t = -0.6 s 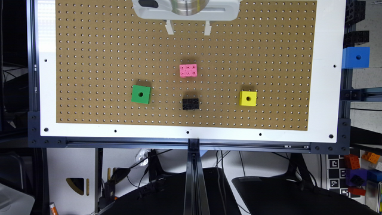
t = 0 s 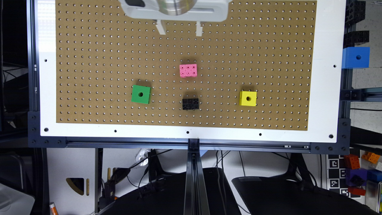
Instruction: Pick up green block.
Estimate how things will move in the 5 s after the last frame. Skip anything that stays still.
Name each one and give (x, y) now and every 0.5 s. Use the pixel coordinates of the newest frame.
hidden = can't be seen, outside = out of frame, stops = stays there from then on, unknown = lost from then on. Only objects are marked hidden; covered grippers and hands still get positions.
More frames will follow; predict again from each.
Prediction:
gripper: (180, 30) (154, 48) (133, 69) (125, 73) (130, 75) (133, 83) (133, 88) (137, 90) (141, 93) stops

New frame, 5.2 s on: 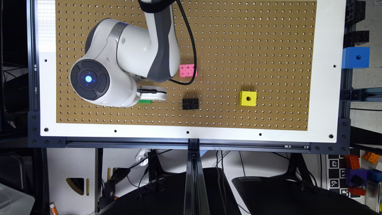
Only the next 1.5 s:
green block: (142, 94) (138, 93) (135, 92) (133, 91)
gripper: (143, 96) (142, 95) (138, 95) (129, 91)

